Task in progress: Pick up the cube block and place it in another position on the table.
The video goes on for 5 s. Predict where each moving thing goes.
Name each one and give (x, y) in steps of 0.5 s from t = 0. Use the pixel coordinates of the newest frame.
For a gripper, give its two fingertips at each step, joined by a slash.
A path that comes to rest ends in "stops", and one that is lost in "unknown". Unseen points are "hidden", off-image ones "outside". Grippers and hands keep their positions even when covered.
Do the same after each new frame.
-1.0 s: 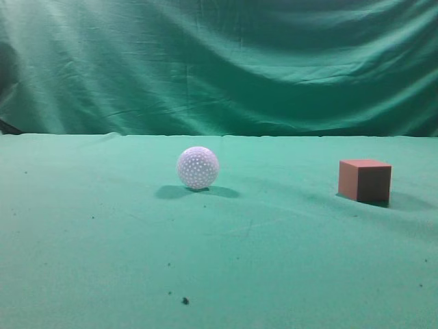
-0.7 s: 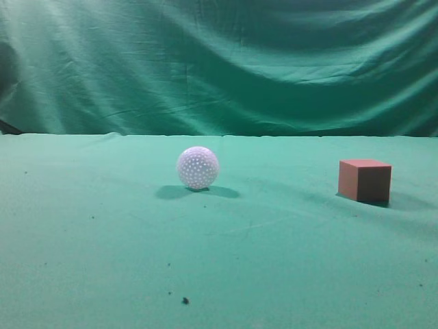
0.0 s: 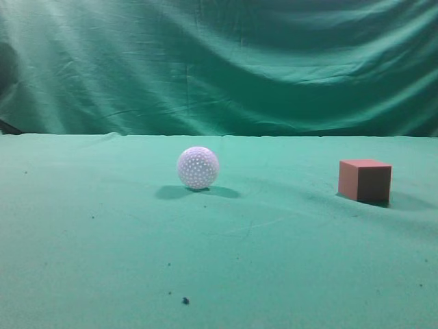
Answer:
reddish-brown cube block: (365, 180) (365, 180) (365, 180) (365, 180) (365, 180) (365, 180) (368, 169) (371, 157) stops
black robot gripper: outside outside outside outside (355, 108)/(392, 110) (341, 171)/(402, 165) (350, 167)/(400, 162) (359, 159)/(398, 156) (358, 157)/(397, 155) (382, 51)/(405, 51) outside

